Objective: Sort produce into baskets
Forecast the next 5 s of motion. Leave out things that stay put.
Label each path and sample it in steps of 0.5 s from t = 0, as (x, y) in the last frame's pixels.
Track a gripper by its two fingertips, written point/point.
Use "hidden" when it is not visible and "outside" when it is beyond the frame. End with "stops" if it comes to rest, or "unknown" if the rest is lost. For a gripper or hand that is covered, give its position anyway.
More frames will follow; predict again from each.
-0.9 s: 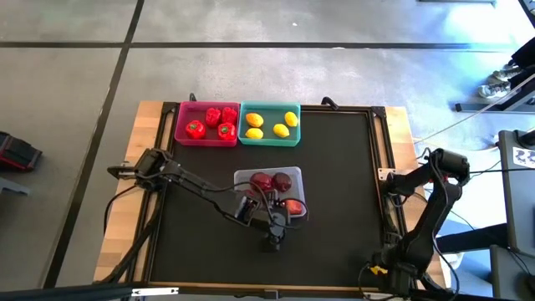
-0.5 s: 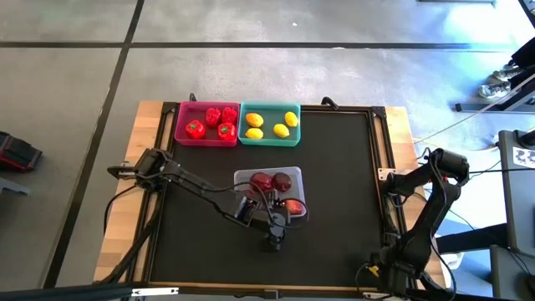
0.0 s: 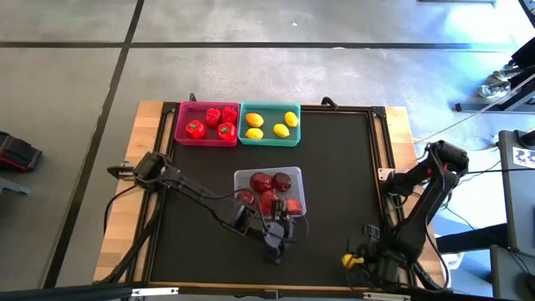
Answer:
yellow lemon: (349, 261) (324, 248) (304, 238) (301, 236) (297, 235) (294, 233) hidden hidden hidden hidden hidden
left gripper: (285, 241)/(289, 224) (291, 245)/(295, 227) (295, 247)/(299, 229) (294, 244)/(298, 228) (294, 241)/(297, 228) (292, 234)/(295, 222) (285, 206)/(289, 195) (277, 175)/(282, 166) (268, 141)/(275, 134) stops
right gripper: (345, 266)/(349, 255) (323, 254)/(325, 242) (307, 244)/(307, 232) (314, 245)/(315, 232) (322, 247)/(323, 232) (327, 245)/(328, 229) (322, 231)/(327, 217) (317, 218)/(325, 205) (313, 211)/(320, 196) stops

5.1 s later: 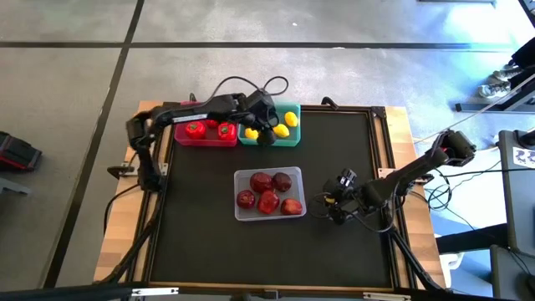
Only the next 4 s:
left gripper: (263, 141)/(273, 132) (250, 152)/(255, 146) (237, 163)/(238, 160) (231, 172)/(231, 170) (220, 175)/(220, 173) (216, 175)/(216, 173) stops
right gripper: (314, 208)/(321, 195) (317, 201)/(321, 191) (320, 193)/(322, 186) (330, 189)/(330, 184) (336, 188)/(337, 182) stops

